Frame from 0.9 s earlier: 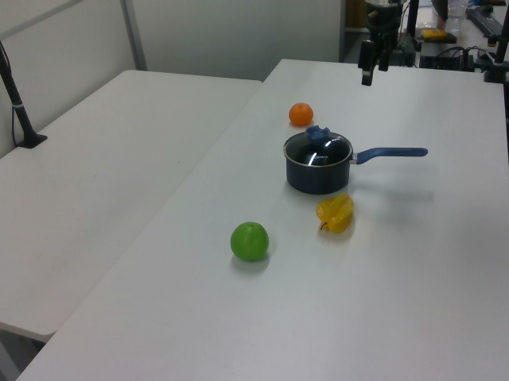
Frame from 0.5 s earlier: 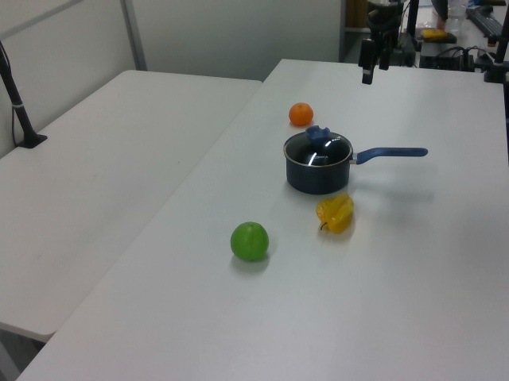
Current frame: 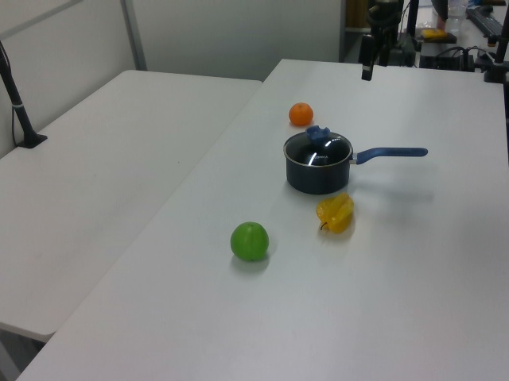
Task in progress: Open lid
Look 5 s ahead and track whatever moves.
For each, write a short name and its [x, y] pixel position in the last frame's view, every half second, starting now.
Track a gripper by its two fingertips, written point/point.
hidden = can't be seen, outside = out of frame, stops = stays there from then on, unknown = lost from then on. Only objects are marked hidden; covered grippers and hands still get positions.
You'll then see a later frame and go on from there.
glass lid with blue knob: [318, 148] [318, 148] [318, 148] [318, 148] [318, 148] [318, 148] [318, 148] [317, 147] [315, 141] [327, 120] [354, 95]
gripper: [381, 67]/[366, 80] [380, 68]/[366, 81] [379, 66]/[365, 80] [352, 85]/[338, 98] [332, 113]/[319, 128] [329, 121]/[317, 136] [326, 127]/[316, 142] [325, 131]/[317, 142] [321, 129]/[313, 139] [330, 104]/[322, 114] [361, 76]/[352, 84]

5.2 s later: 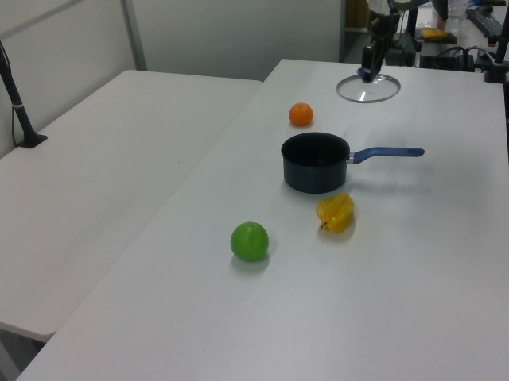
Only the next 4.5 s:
glass lid with blue knob: [368, 87] [372, 103] [368, 116] [365, 125] [363, 128] stops
gripper: [375, 72]/[366, 80] [381, 85]/[372, 93] [373, 105]/[365, 113] [371, 111]/[363, 120] [369, 114]/[362, 123] [371, 112]/[360, 125] [367, 86]/[353, 98] [377, 68]/[363, 80] [383, 63]/[368, 76] [382, 63]/[367, 76]

